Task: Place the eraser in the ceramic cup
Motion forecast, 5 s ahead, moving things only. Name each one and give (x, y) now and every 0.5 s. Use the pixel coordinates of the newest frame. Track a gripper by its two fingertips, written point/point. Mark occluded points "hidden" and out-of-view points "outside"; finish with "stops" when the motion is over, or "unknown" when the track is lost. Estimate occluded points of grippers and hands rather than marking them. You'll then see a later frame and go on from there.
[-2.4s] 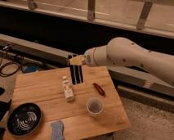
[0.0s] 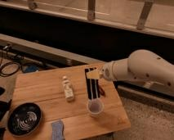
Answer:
black striped eraser: (92, 84) (93, 87) (94, 90) (95, 93) (96, 92) (95, 94) (95, 95) (95, 96) (95, 96) (96, 98) (95, 100)
robot's right gripper: (92, 76)/(93, 75) (98, 86)/(99, 86) (97, 88)/(98, 88) (96, 85)/(97, 85) (97, 85)/(98, 85) (95, 86)/(96, 86) (94, 89)/(95, 89) (93, 91)/(94, 91) (94, 89)/(95, 89) (93, 90)/(97, 89) (86, 94)/(100, 89)

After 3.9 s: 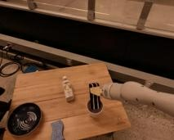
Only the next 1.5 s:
black striped eraser: (95, 96) (96, 97) (95, 100) (95, 102)
robot's right gripper: (94, 89)/(95, 89) (95, 89)/(97, 89) (87, 93)/(99, 89) (86, 95)/(102, 89)

